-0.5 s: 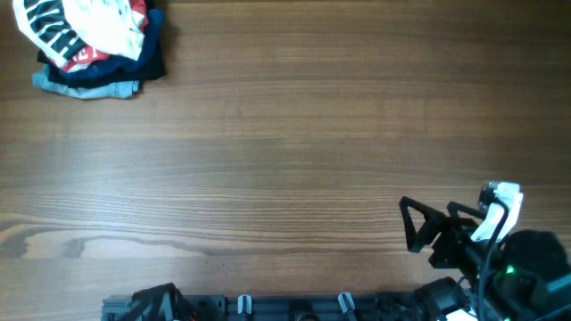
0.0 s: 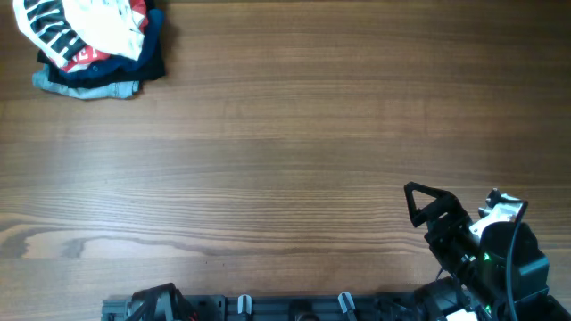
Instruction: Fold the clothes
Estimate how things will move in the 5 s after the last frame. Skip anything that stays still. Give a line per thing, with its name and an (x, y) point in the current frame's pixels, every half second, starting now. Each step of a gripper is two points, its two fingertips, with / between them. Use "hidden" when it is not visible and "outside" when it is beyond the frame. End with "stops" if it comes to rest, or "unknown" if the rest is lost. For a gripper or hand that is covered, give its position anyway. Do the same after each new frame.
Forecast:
robot's left gripper: (172, 299)/(235, 319) (171, 299)/(234, 319) (171, 299)/(234, 318) (171, 299)/(234, 318) (158, 253)/(215, 273) (155, 173)/(198, 171) (148, 174)/(191, 168) stops
robot's right gripper: (408, 185)/(426, 216) (434, 168)/(454, 196) (409, 163)/(454, 163) stops

